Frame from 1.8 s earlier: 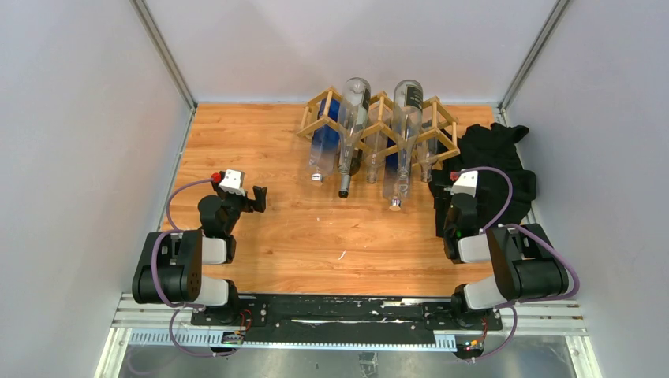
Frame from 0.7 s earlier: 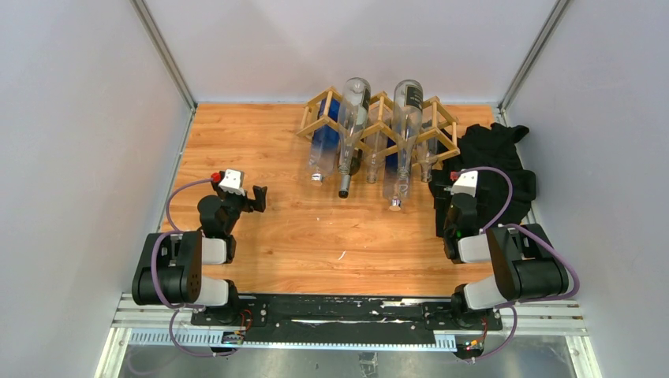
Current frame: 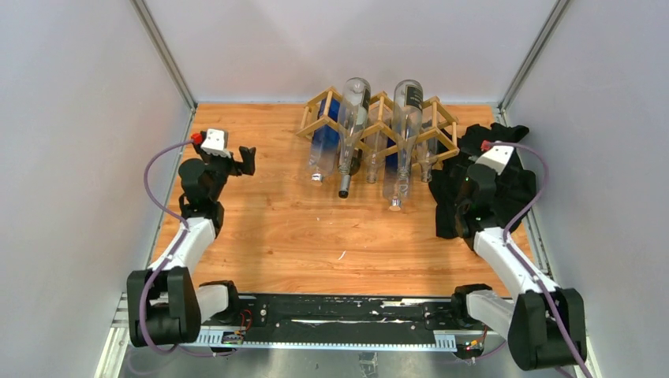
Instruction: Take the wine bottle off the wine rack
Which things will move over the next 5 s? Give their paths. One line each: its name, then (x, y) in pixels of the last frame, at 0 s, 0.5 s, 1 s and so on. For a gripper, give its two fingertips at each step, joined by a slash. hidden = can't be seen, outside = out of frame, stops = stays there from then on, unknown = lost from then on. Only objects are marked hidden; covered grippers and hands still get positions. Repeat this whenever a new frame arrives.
clear glass bottle: (353, 121) (353, 121) (353, 121) (353, 121) (353, 122) (353, 122) (356, 123) (362, 124) (334, 144) (299, 167) (265, 191)
robot's left gripper: (224, 142)/(254, 147) (225, 128)/(255, 133) (225, 149)/(254, 158) (224, 153)/(252, 165) (228, 147)/(256, 159) (231, 148)/(258, 160) (239, 146)/(265, 161) (254, 144)/(276, 166) (257, 139)/(273, 173) (267, 159)/(275, 197) (276, 187)/(277, 222)
robot's right gripper: (471, 160)/(503, 173) (467, 131)/(499, 147) (362, 126)/(398, 127) (334, 148)/(363, 146) (337, 149)/(362, 150) (341, 150)/(356, 151) (348, 154)/(364, 155) (354, 155)/(368, 158) (330, 167)/(345, 166) (299, 200)/(312, 195) (281, 221)/(293, 215)

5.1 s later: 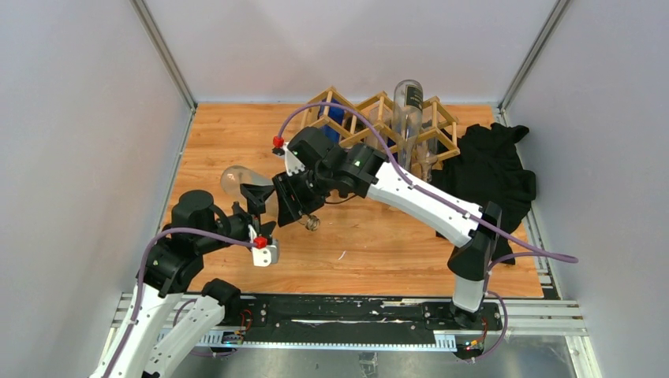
clear glass bottle: (262, 194) (252, 206) (255, 208) (261, 211) (258, 214) (263, 184) (261, 154) (269, 136) (278, 120) (281, 116) (281, 116)
robot's left gripper: (276, 188)/(277, 222) (277, 195)/(277, 222) (279, 197)/(280, 223) (280, 198)/(283, 223) (280, 196)/(288, 222) (270, 154)/(288, 172) (258, 124)/(279, 135) (267, 111)/(286, 119) (273, 97)/(291, 105) (277, 98)/(294, 105) (274, 97)/(297, 108)
robot's right gripper: (279, 224)/(291, 217) (269, 234)/(279, 228) (271, 233)/(283, 227) (274, 220)/(294, 212) (292, 191)/(314, 185) (334, 153)/(360, 152) (361, 136)/(389, 138) (376, 132)/(406, 137) (387, 139)/(417, 145) stops

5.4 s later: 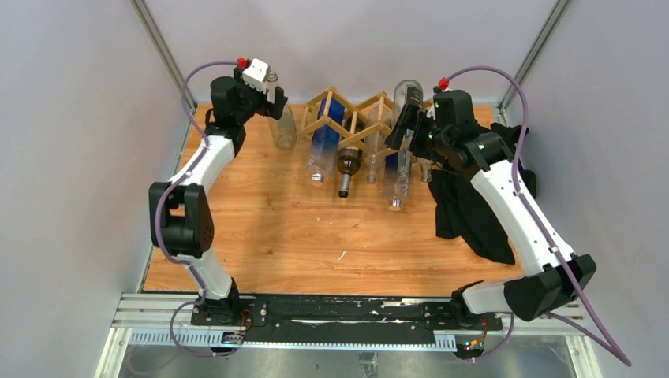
clear bottle with dark label: (407, 124) (407, 124) (407, 124) (407, 124) (405, 128) (364, 137) (321, 146) (281, 155) (261, 169) (263, 174) (267, 180)
robot's left gripper: (260, 84)/(286, 97) (243, 102)/(270, 118) (252, 116)/(276, 132) (255, 122)/(278, 140) (262, 123)/(281, 153) (278, 133)/(284, 172) (292, 156)/(289, 188) (297, 166)/(291, 192) (295, 165)/(291, 192) (291, 171)/(290, 191) (290, 176)/(289, 198)
robot's right gripper: (388, 141)/(417, 150) (386, 152)/(416, 162) (387, 155)/(409, 163) (393, 157)/(404, 161) (392, 157)/(402, 162) (377, 148)/(387, 152) (318, 179)/(329, 178) (295, 198)/(306, 195) (281, 213)/(291, 209) (275, 209)/(287, 203) (289, 189)/(303, 181)

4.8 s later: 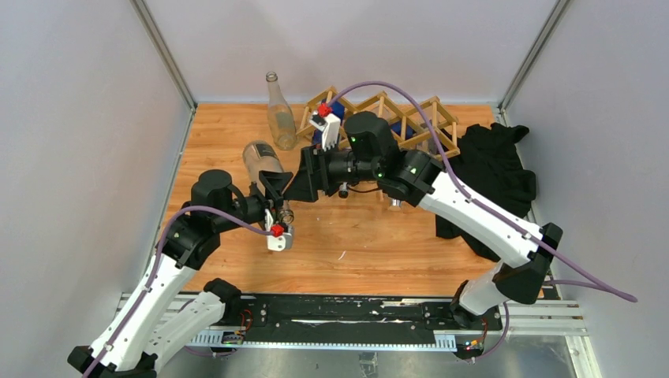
clear bottle with dark label: (268, 178) (266, 183) (246, 157) (243, 146) (245, 137) (247, 130) (248, 126) stops
robot's left gripper: (291, 175)/(290, 195) (284, 163)/(287, 186) (254, 120)/(271, 136) (236, 111)/(254, 118) (239, 106)/(256, 111) (242, 106)/(258, 110) (240, 95)/(256, 99) (233, 86)/(260, 93) (215, 80)/(246, 88) (223, 108)/(251, 121) (231, 123)/(256, 137)
robot's right gripper: (283, 196)/(297, 188) (306, 173)/(324, 165) (324, 164)/(349, 158) (332, 158)/(359, 153) (337, 153)/(364, 151) (338, 152)/(365, 151) (339, 158)/(366, 159) (332, 162)/(360, 165) (324, 154)/(351, 162) (315, 150)/(340, 161) (310, 151)/(333, 162)

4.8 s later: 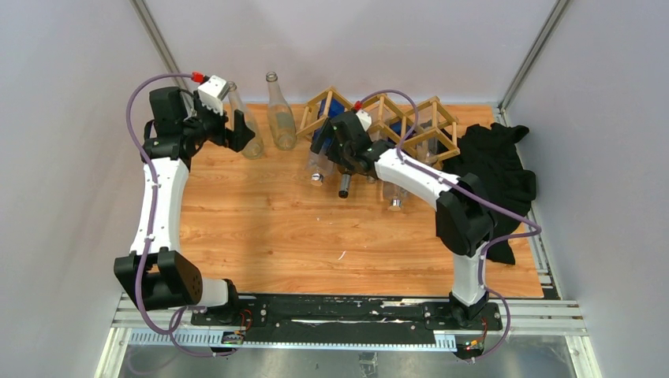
square blue bottle: (325, 141) (325, 143) (326, 146) (327, 155) (330, 179) (333, 192) (325, 205) (297, 210) (291, 213) (285, 216) (292, 196)
robot's left gripper: (228, 119)/(254, 133) (233, 125)/(257, 140) (243, 133)/(265, 153) (245, 137)/(266, 160) (249, 139)/(267, 167) (274, 169)/(279, 205) (299, 193)/(292, 229) (300, 195)/(292, 230) (297, 203)/(291, 226) (294, 201)/(295, 226) (286, 179)/(298, 199)
robot's right gripper: (313, 147)/(336, 159) (309, 152)/(330, 162) (310, 153)/(326, 162) (309, 168)/(326, 176) (317, 194)/(335, 200) (325, 209)/(343, 213) (320, 225)/(339, 226) (296, 230)/(314, 228) (288, 234)/(306, 231) (313, 199)/(333, 196) (330, 196)/(351, 191)

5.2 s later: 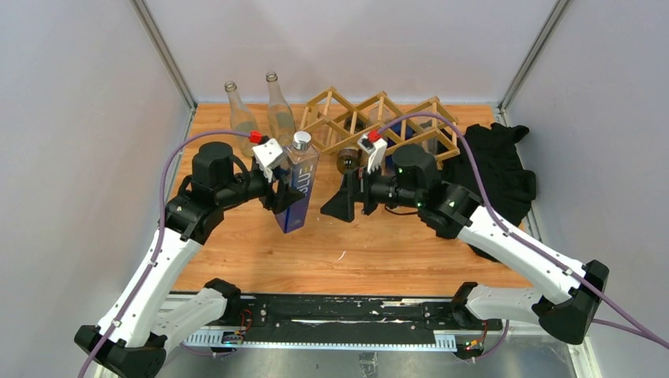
square blue bottle: (297, 185) (308, 193) (307, 201) (306, 220) (308, 222) (293, 204) (268, 167) (258, 146) (252, 142) stops
robot's left gripper: (292, 174)/(305, 192) (309, 183)/(315, 200) (309, 181)/(313, 209) (308, 176)/(311, 198) (307, 184)/(309, 214) (299, 183)/(303, 205) (261, 136)/(273, 152) (249, 119)/(263, 133) (247, 113)/(262, 126) (237, 105)/(260, 124) (229, 108)/(254, 127)
robot's right gripper: (321, 210)/(340, 198) (310, 226)/(323, 202) (299, 235)/(304, 215) (303, 251)/(309, 229) (305, 248)/(313, 227) (301, 237)/(316, 210) (324, 207)/(348, 183) (367, 176)/(399, 169) (386, 174)/(419, 173) (382, 172)/(415, 173) (378, 166)/(409, 169)

